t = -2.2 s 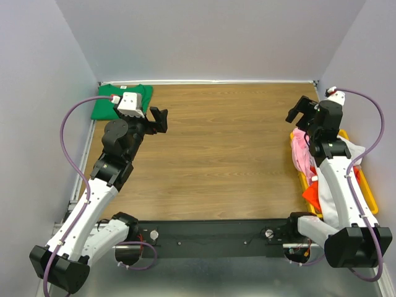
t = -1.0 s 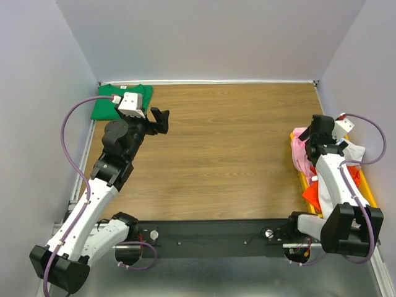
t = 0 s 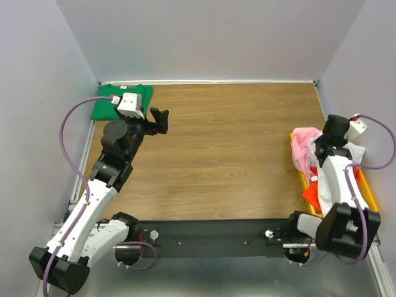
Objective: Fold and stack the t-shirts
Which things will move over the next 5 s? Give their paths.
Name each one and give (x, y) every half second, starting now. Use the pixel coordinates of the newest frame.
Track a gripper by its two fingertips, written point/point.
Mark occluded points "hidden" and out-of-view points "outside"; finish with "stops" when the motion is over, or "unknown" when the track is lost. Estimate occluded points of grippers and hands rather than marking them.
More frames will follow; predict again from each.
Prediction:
white t-shirt: (337, 175) (326, 123) (275, 90) (210, 115) (214, 156) (214, 156) (214, 156) (214, 156) (218, 147) (219, 137) (213, 136)
robot's left gripper: (145, 107)/(167, 110) (144, 107)/(166, 110) (143, 107)/(165, 109) (141, 107)/(164, 109) (162, 130)/(180, 130) (171, 169)/(186, 166) (177, 192)/(188, 190) (180, 195)/(186, 194) (188, 175)/(188, 175) (174, 105)/(174, 105) (167, 111)/(167, 111)
robot's right gripper: (327, 142)/(327, 142) (380, 76)/(380, 76) (276, 46)/(276, 46) (239, 64)/(240, 64) (236, 109)/(253, 112) (229, 118)/(245, 120) (234, 133)/(250, 134) (236, 138)/(252, 139) (240, 144)/(256, 145) (239, 152)/(255, 153) (237, 158)/(251, 160)

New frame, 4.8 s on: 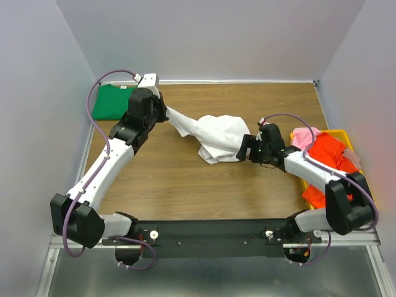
white t-shirt: (213, 135) (212, 136) (215, 129) (206, 134) (197, 138) stops
robot's left gripper: (167, 107)/(167, 107) (166, 109)/(166, 109) (148, 106)/(148, 106) (153, 110)/(153, 110) (156, 113)/(156, 113) (156, 113)/(156, 113) (156, 113)/(156, 113) (142, 115)/(142, 115) stops
robot's right gripper: (237, 156)/(252, 158) (241, 152)/(241, 152) (266, 108)/(266, 108) (254, 115)/(267, 116) (235, 141)/(246, 142) (221, 145)/(232, 144) (222, 142)/(222, 142) (233, 126)/(233, 126) (246, 144)/(260, 147) (245, 154)/(255, 156) (241, 153)/(248, 154)

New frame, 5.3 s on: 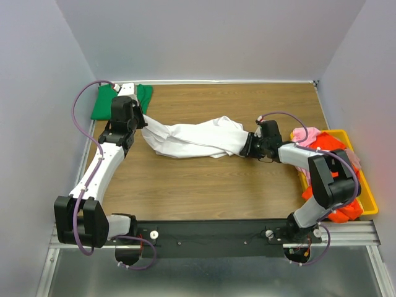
white t-shirt: (197, 137) (198, 137) (195, 123) (192, 126) (201, 127) (202, 132) (200, 138) (206, 143) (219, 141) (222, 135) (221, 134)
robot's left gripper: (141, 115)/(141, 115) (141, 115)/(141, 115) (117, 85)/(117, 85) (64, 70)/(64, 70) (132, 60)/(132, 60) (109, 49)/(109, 49) (55, 66)/(55, 66) (155, 55)/(158, 54) (171, 85)/(188, 86) (174, 125)/(189, 124) (174, 133)/(189, 132)
robot's right gripper: (240, 154)/(244, 155) (247, 152)/(247, 152) (270, 109)/(270, 109) (306, 84)/(306, 84) (274, 88)/(274, 88) (289, 73)/(289, 73) (320, 72)/(320, 72) (268, 87)/(268, 87) (255, 104)/(273, 107) (254, 131)/(271, 134) (250, 141)/(265, 144)

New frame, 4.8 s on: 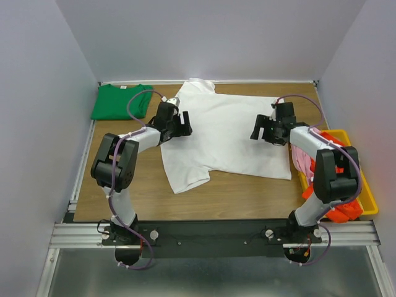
white t-shirt: (222, 135) (219, 133) (217, 130) (216, 127) (215, 128) (215, 128) (215, 128) (215, 127) stops
robot's left gripper: (176, 131)/(191, 130) (170, 132)/(185, 130) (169, 129)/(184, 127) (167, 127)/(182, 124) (164, 135)/(180, 134) (163, 177)/(175, 174) (169, 181)/(175, 179) (172, 181)/(172, 181) (156, 152)/(156, 152) (157, 152)/(157, 152) (159, 149)/(159, 149)
robot's right gripper: (251, 137)/(267, 141) (246, 141)/(262, 144) (242, 134)/(257, 137) (239, 129)/(253, 132) (240, 122)/(255, 125) (257, 114)/(275, 118) (258, 121)/(277, 126) (258, 123)/(276, 127) (258, 147)/(273, 152) (262, 163)/(275, 167) (267, 167)/(276, 171)

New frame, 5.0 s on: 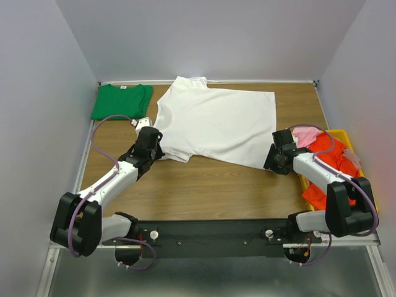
robot's left gripper: (159, 149)/(159, 149) (161, 149)/(161, 149) (159, 148)/(159, 148) (156, 148)/(156, 148) (160, 150)/(160, 150) (167, 131)/(167, 131) (171, 112)/(171, 112) (170, 103)/(170, 103) (173, 100)/(173, 100) (171, 92)/(174, 92) (165, 102)/(178, 98)
robot's right gripper: (267, 167)/(276, 171) (269, 167)/(270, 168) (267, 168)/(267, 168) (264, 172)/(264, 172) (264, 170)/(264, 170) (264, 162)/(264, 162) (270, 151)/(270, 151) (270, 145)/(270, 145) (269, 144)/(269, 144) (268, 139)/(269, 139) (262, 120)/(274, 125)

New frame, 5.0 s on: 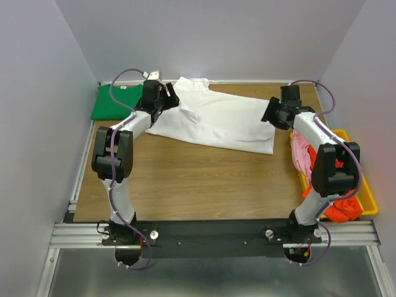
white t-shirt: (213, 118) (213, 118) (214, 120) (216, 131) (216, 134) (215, 135) (215, 135) stops
robot's left gripper: (165, 102)/(178, 99) (169, 117)/(180, 114) (169, 125)/(180, 122) (168, 139)/(180, 135) (160, 147)/(173, 143) (184, 140)/(197, 138) (186, 147)/(199, 145) (185, 149)/(197, 147) (181, 147)/(194, 145) (186, 137)/(200, 135) (191, 138)/(205, 137)
robot's right gripper: (262, 120)/(274, 125) (250, 139)/(260, 143) (250, 147)/(260, 151) (253, 161)/(263, 164) (255, 164)/(266, 168) (259, 157)/(271, 161) (260, 158)/(272, 162) (258, 139)/(269, 144) (257, 142)/(268, 145) (255, 156)/(266, 160) (255, 156)/(266, 160)

